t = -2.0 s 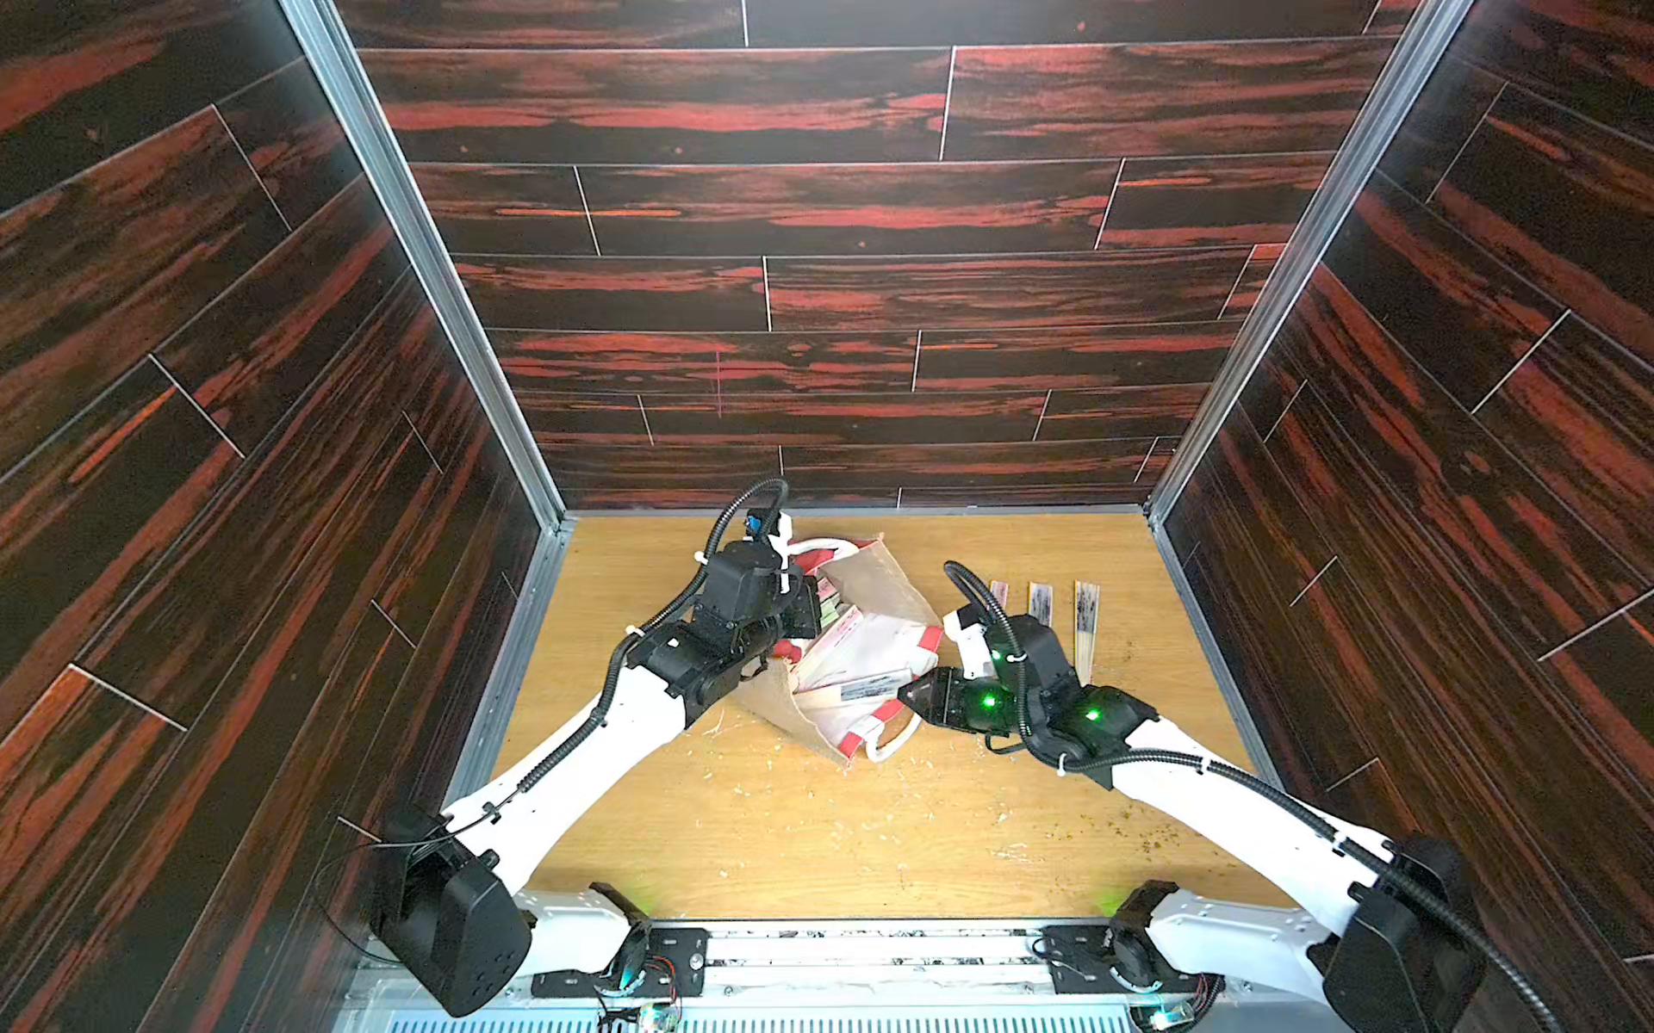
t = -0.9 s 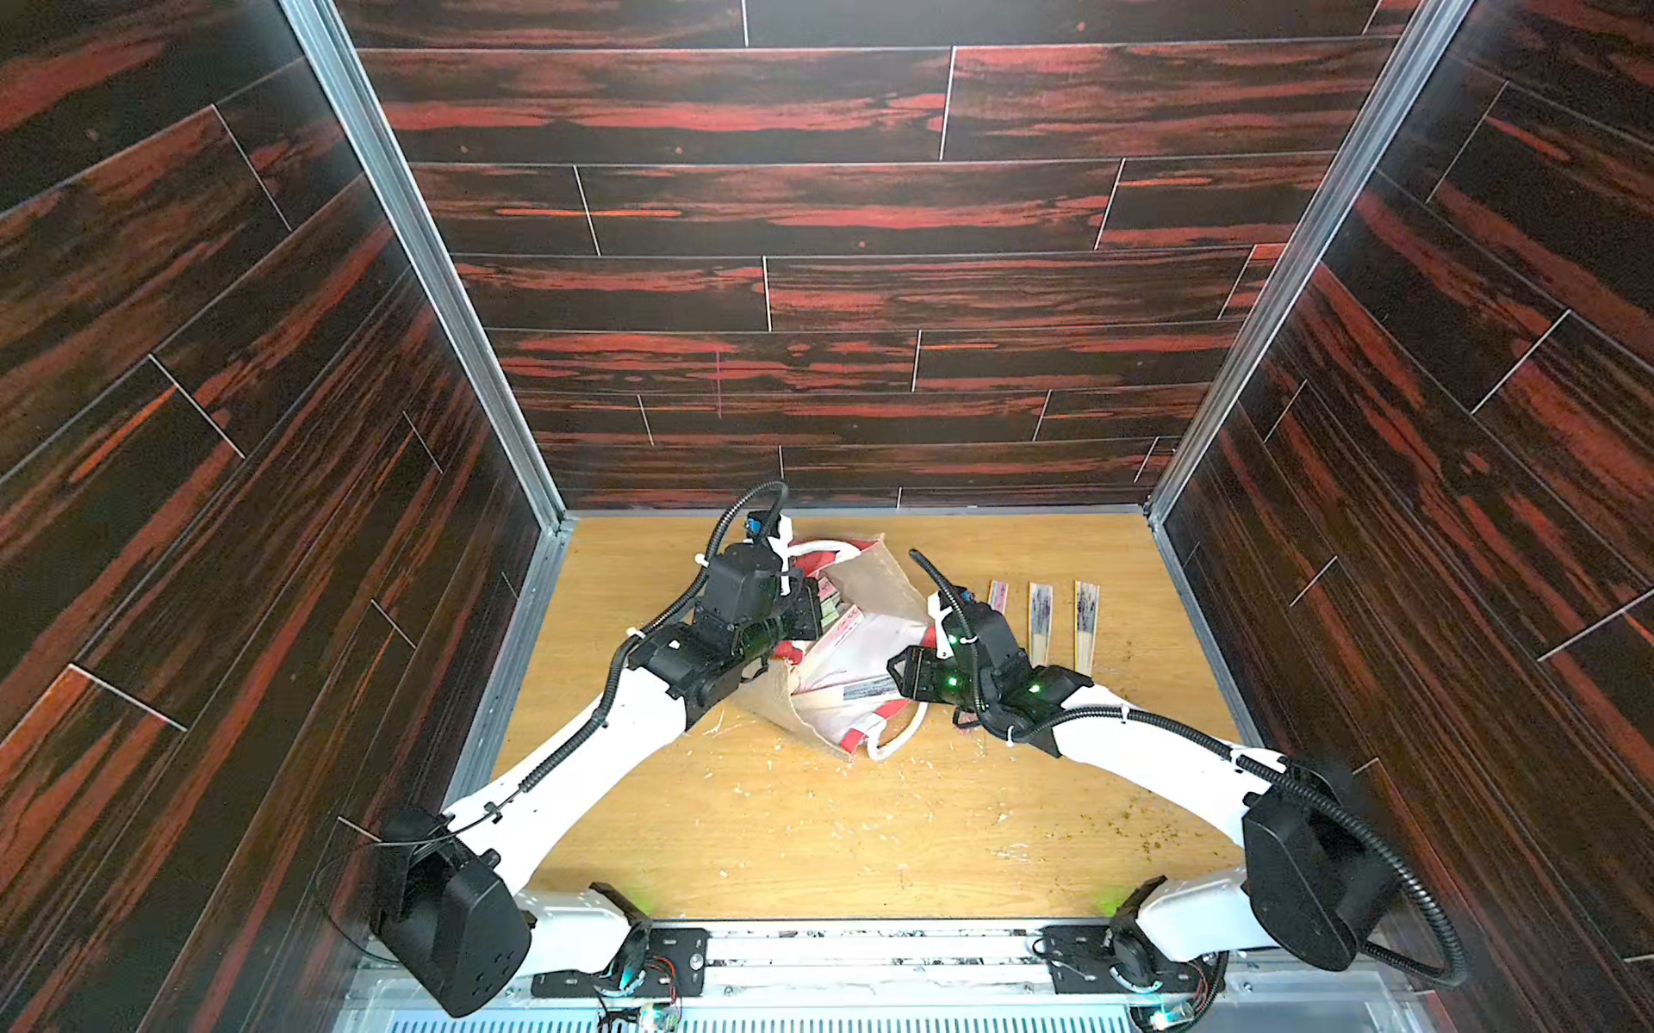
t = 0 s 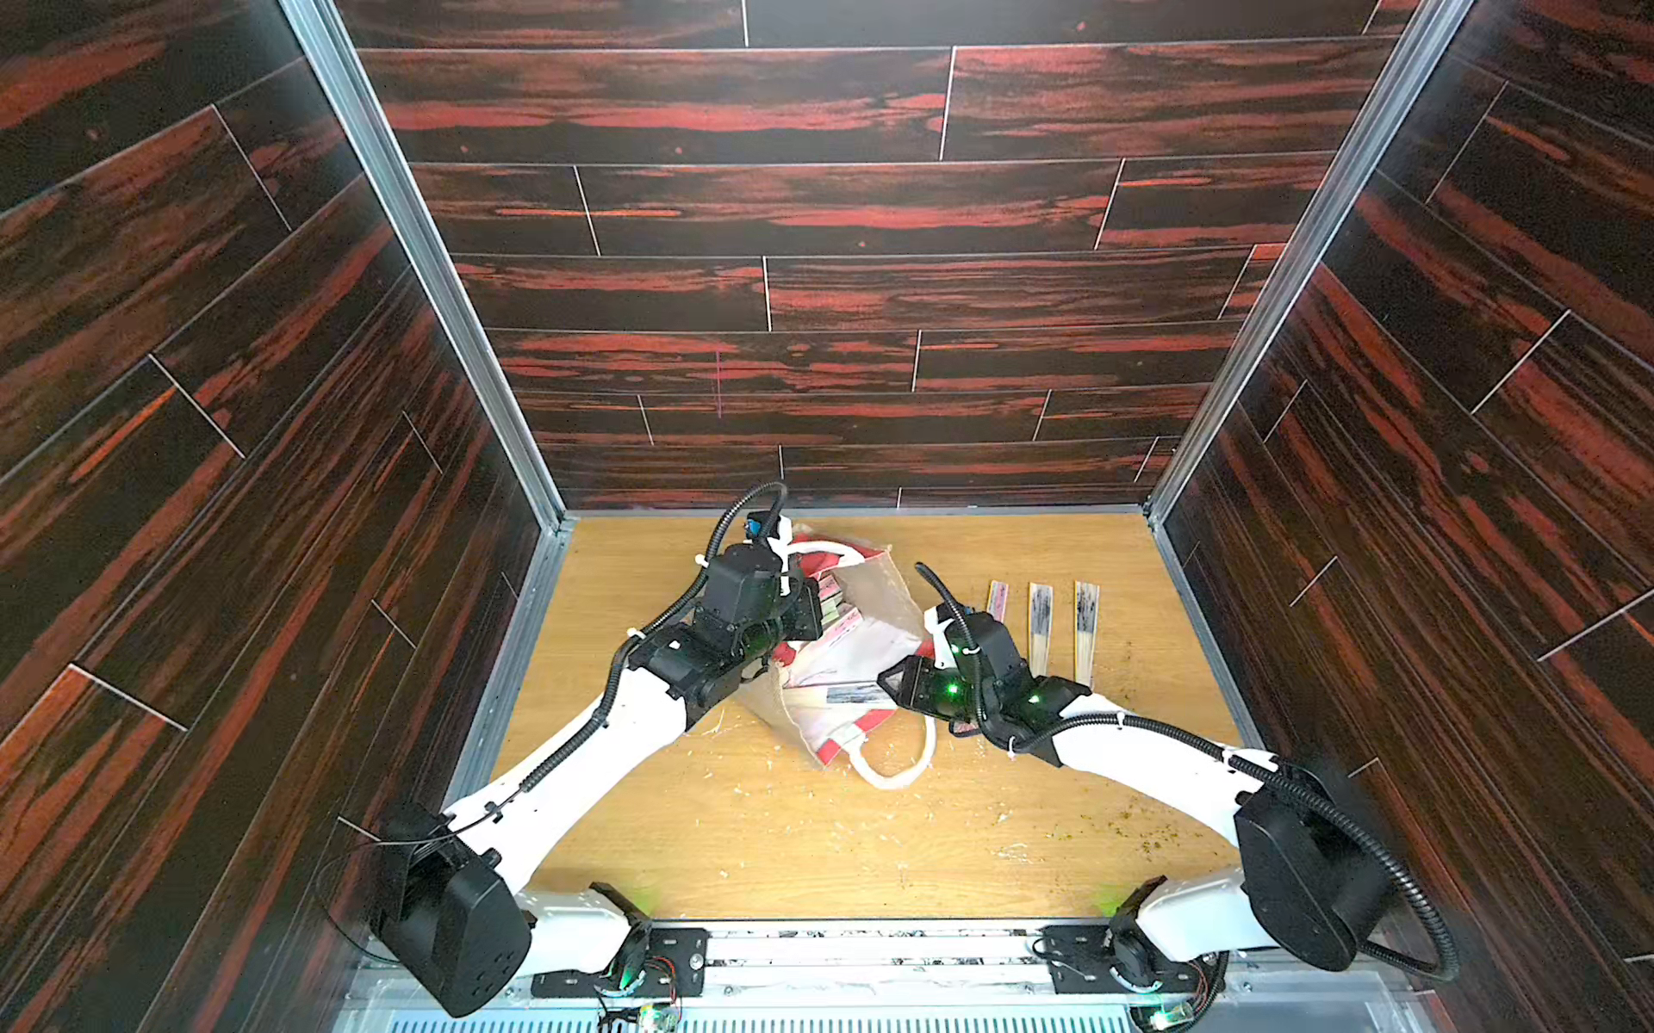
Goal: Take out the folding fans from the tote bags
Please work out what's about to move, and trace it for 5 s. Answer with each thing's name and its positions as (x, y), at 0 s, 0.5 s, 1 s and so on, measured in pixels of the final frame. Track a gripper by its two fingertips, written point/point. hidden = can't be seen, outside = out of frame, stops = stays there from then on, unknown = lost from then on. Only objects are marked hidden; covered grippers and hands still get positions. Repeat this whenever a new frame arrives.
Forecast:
robot's right gripper: (877, 680)/(897, 687) (863, 670)/(877, 675) (850, 714)/(871, 715) (822, 734)/(849, 739) (818, 667)/(850, 678) (819, 654)/(847, 664) (842, 685)/(866, 696) (836, 682)/(856, 696) (833, 670)/(845, 683) (822, 651)/(826, 657) (836, 668)/(836, 668)

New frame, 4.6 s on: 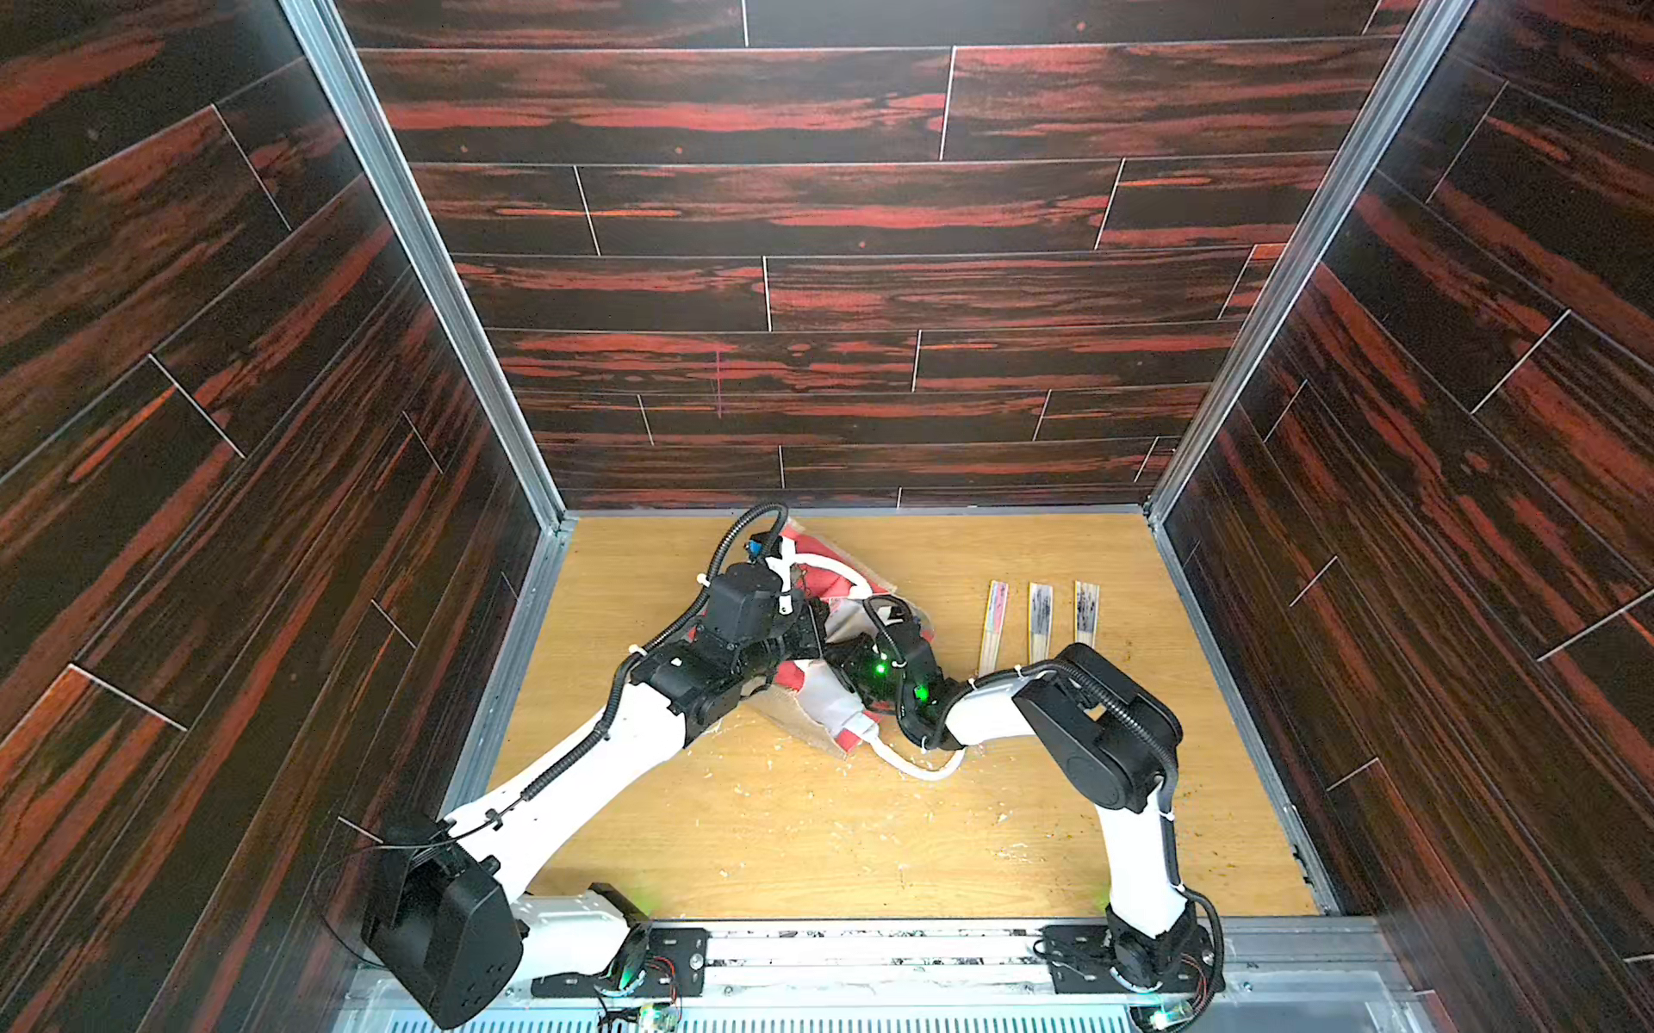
robot's right gripper: (822, 648)/(824, 651) (840, 667)/(840, 668) (841, 651)/(847, 654) (812, 662)/(820, 668) (819, 694)/(829, 703) (803, 699)/(817, 706) (813, 682)/(832, 696) (798, 660)/(816, 675) (811, 675)/(831, 691) (791, 651)/(806, 664) (808, 657)/(816, 664)

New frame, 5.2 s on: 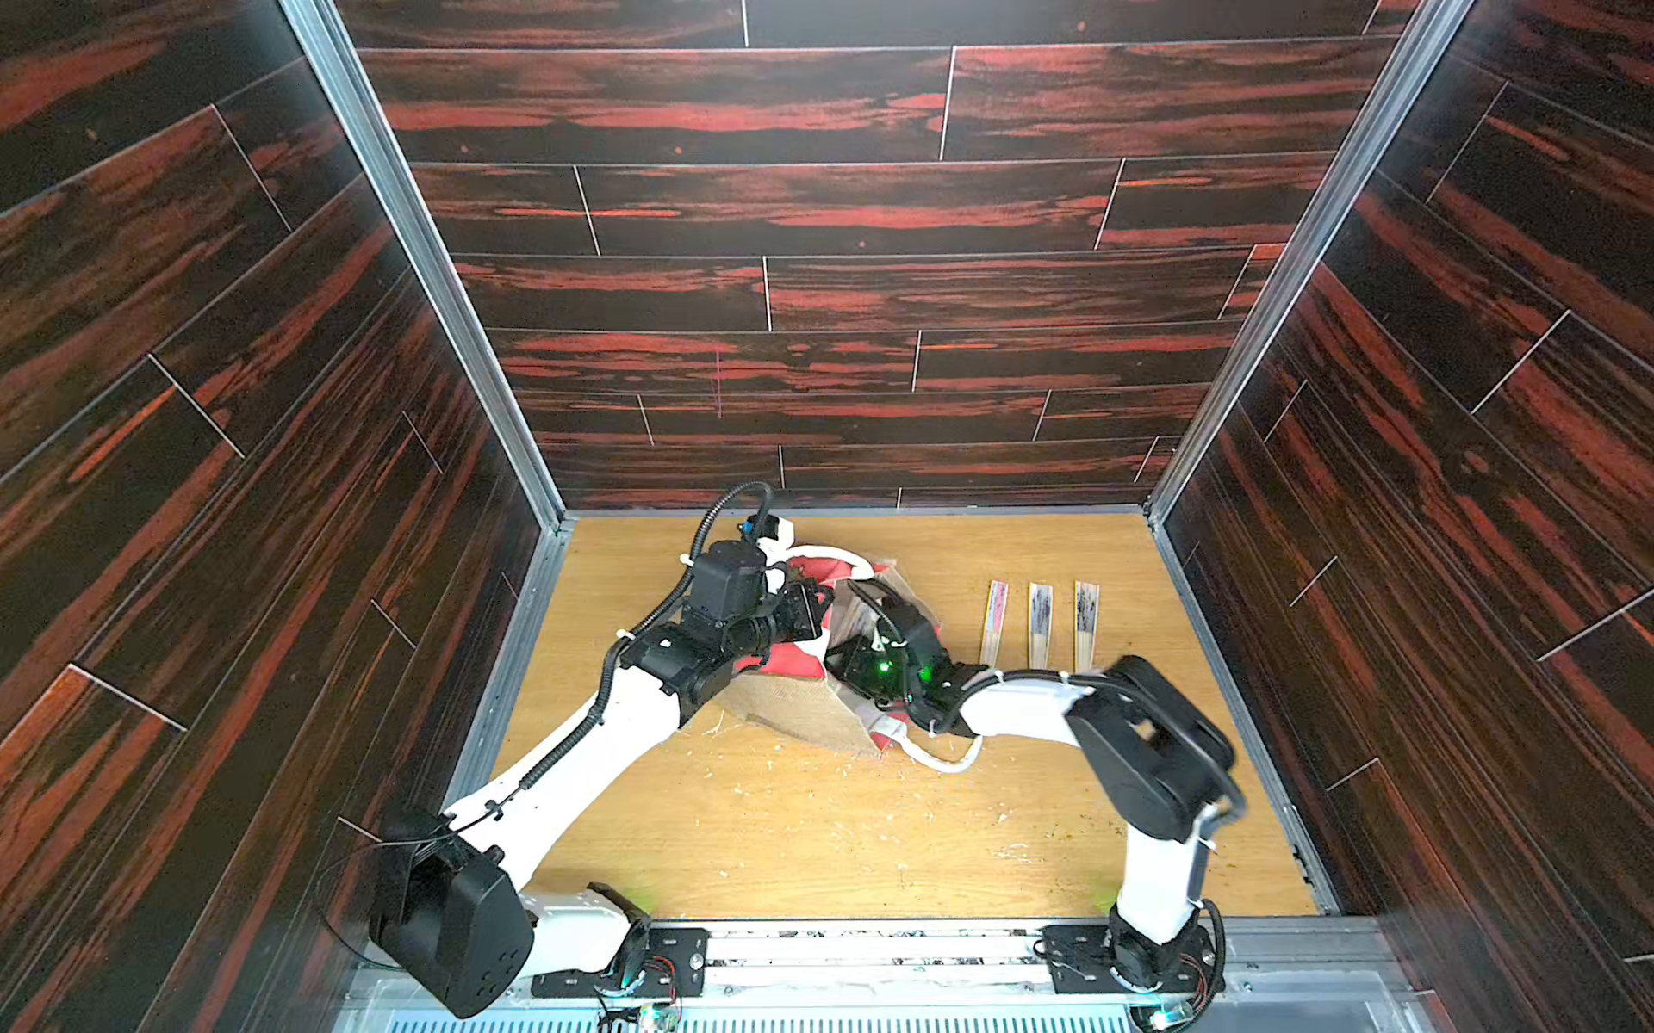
grey patterned folding fan: hidden (873, 661) (873, 659) (864, 665) (851, 671) (843, 672) (868, 663) (920, 649) (972, 635) (955, 618) (932, 606)
robot's left gripper: (829, 593)/(831, 593) (809, 589)/(812, 589) (806, 590)/(808, 590) (817, 597)/(819, 597) (819, 596)/(822, 596) (819, 596)/(822, 596) (817, 595)/(820, 595) (807, 588)/(809, 588) (786, 596)/(789, 597) (777, 612)/(779, 612) (781, 620)/(783, 620)
robot's right gripper: (822, 658)/(830, 664) (852, 665)/(861, 669) (850, 653)/(860, 656) (837, 674)/(846, 677) (836, 677)/(848, 683) (837, 684)/(847, 689) (841, 682)/(844, 683) (882, 660)/(885, 660) (981, 639)/(983, 641) (947, 616)/(950, 618) (931, 609)/(934, 611)

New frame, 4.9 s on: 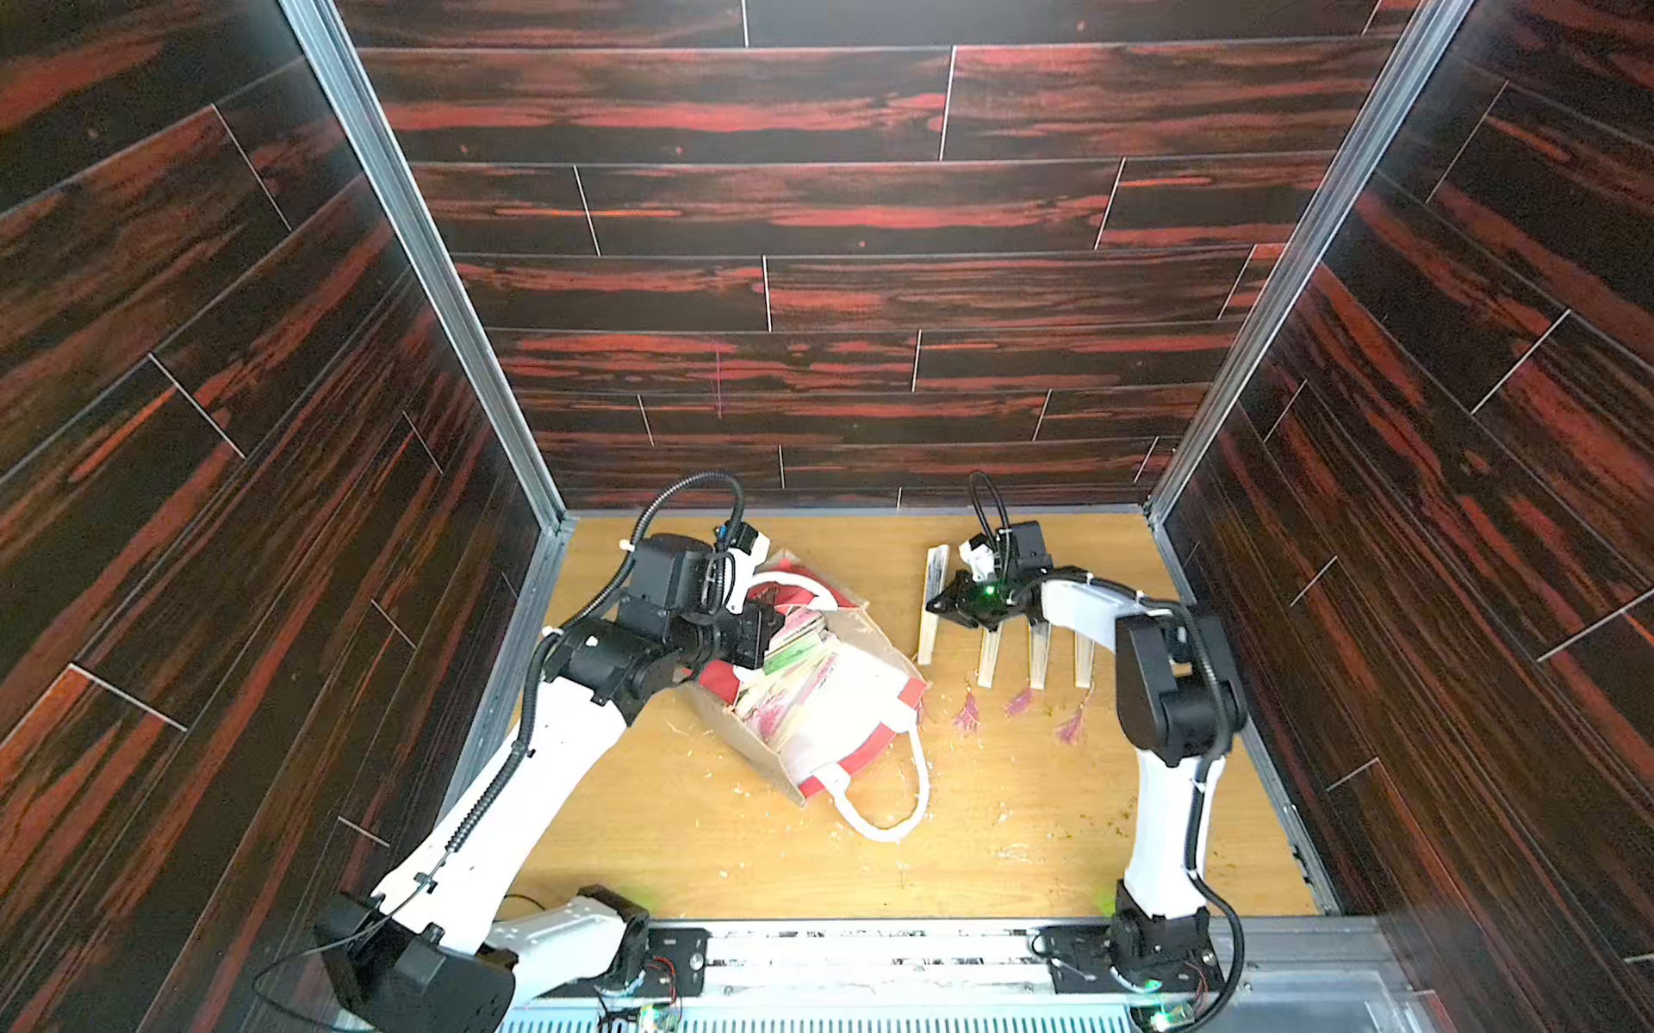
pink folding fan: (793, 690) (795, 691) (796, 692) (796, 692) (796, 692) (796, 692) (800, 691) (812, 686) (824, 682) (855, 687) (956, 669)
robot's left gripper: (780, 619)/(783, 620) (786, 625)/(788, 626) (792, 627)/(795, 628) (795, 621)/(797, 622) (795, 621)/(797, 621) (797, 622)/(799, 623) (799, 622)/(801, 622) (793, 616)/(795, 617) (776, 605)/(778, 606) (749, 597)/(752, 597) (732, 585)/(735, 586)
robot's right gripper: (930, 607)/(933, 609) (941, 621)/(958, 631) (913, 662)/(930, 663) (822, 765)/(843, 760) (799, 742)/(827, 744) (790, 710)/(817, 720) (788, 706)/(800, 712) (801, 699)/(804, 700) (813, 687)/(816, 687) (842, 699)/(846, 698) (938, 678)/(941, 678)

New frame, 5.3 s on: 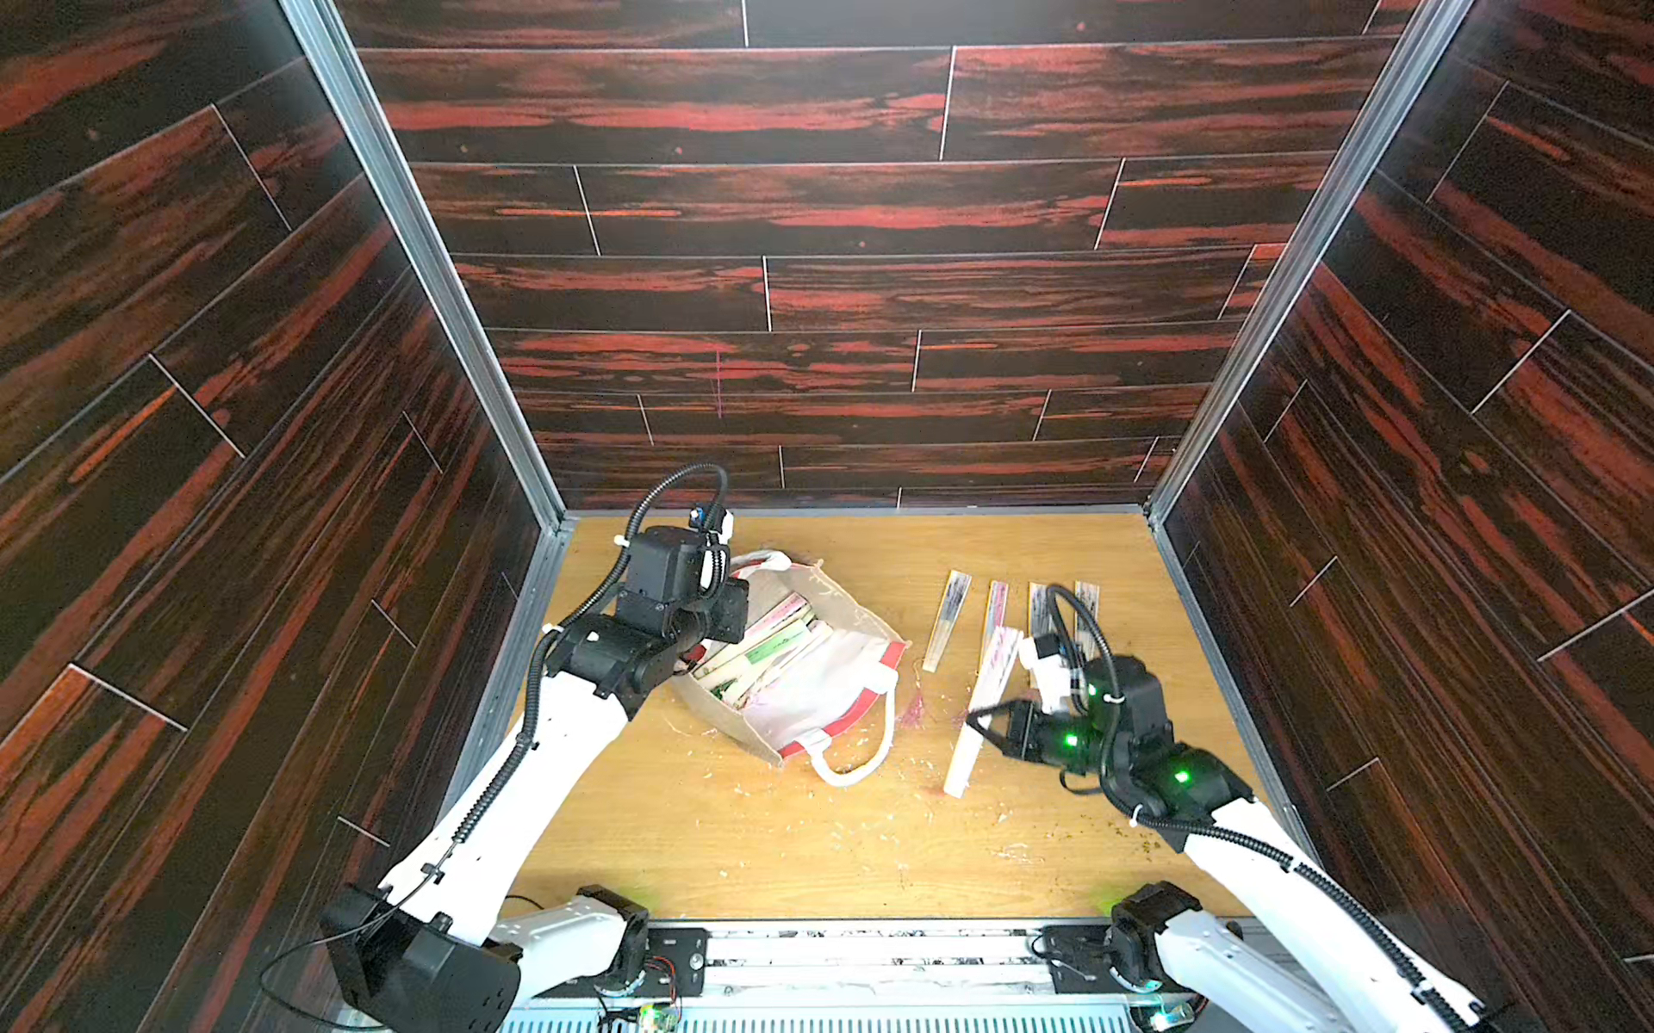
pink folding fan: (982, 710) (1000, 757) stops
robot's left gripper: (731, 585)/(734, 586) (731, 586)/(734, 586) (733, 586)/(736, 587) (744, 590)/(747, 591) (747, 595)/(750, 595) (759, 599)/(762, 600) (769, 597)/(771, 597) (773, 599)/(776, 600) (785, 616)/(787, 617) stops
robot's right gripper: (967, 720)/(970, 720) (988, 763)/(991, 766) (989, 757)/(992, 760) (999, 751)/(1017, 765) (1022, 711)/(1044, 724) (869, 719)/(894, 713) (783, 727)/(805, 723) (768, 683)/(784, 689) (764, 656)/(779, 667) (762, 647)/(772, 656) (755, 639)/(761, 645)

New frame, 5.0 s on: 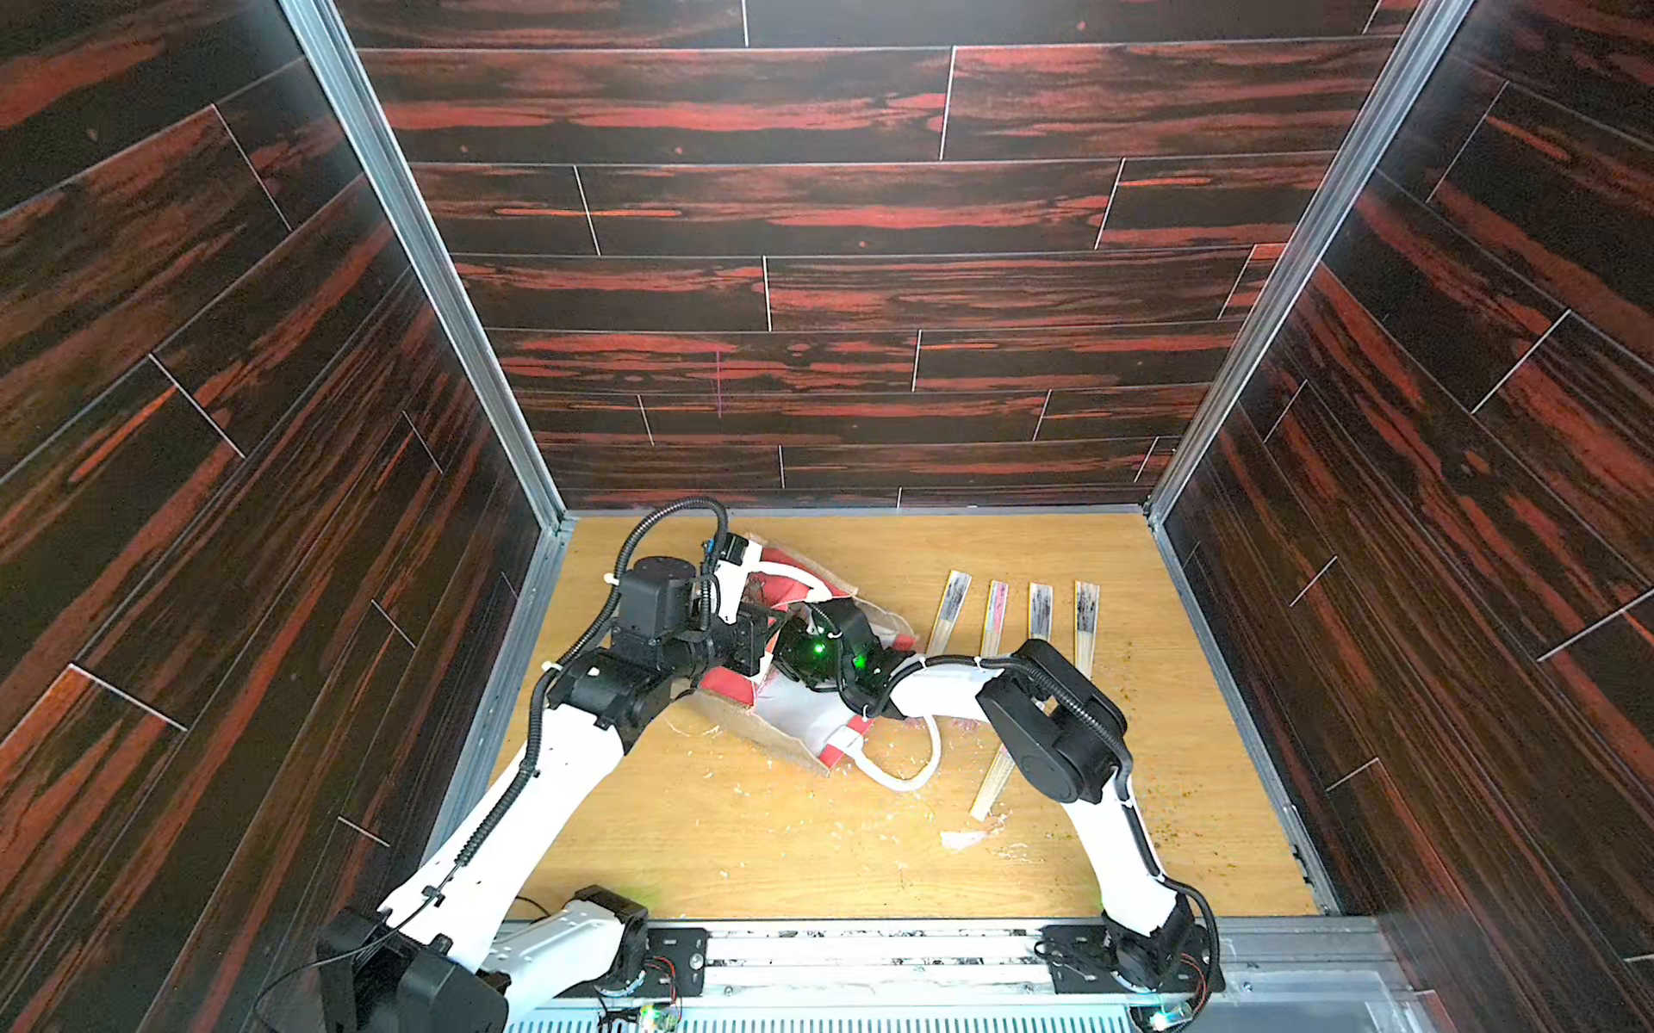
burlap tote bag with red trim: (801, 659) (799, 660) (799, 659) (784, 648) stops
green folding fan: (783, 648) (775, 650) (777, 654) (791, 638) (813, 617) (854, 650) (901, 702) (948, 753) stops
robot's left gripper: (784, 617)/(787, 618) (767, 610)/(769, 610) (743, 598)/(746, 598) (733, 595)/(736, 595) stops
robot's right gripper: (754, 638)/(761, 645) (767, 647)/(768, 648) (789, 651)/(790, 651) (797, 635)/(797, 635) (823, 610)/(824, 610) (888, 585)/(889, 585) (987, 643)/(988, 643) (970, 744)/(971, 745) (960, 760)/(961, 760) (962, 744)/(972, 753) (959, 713)/(978, 728)

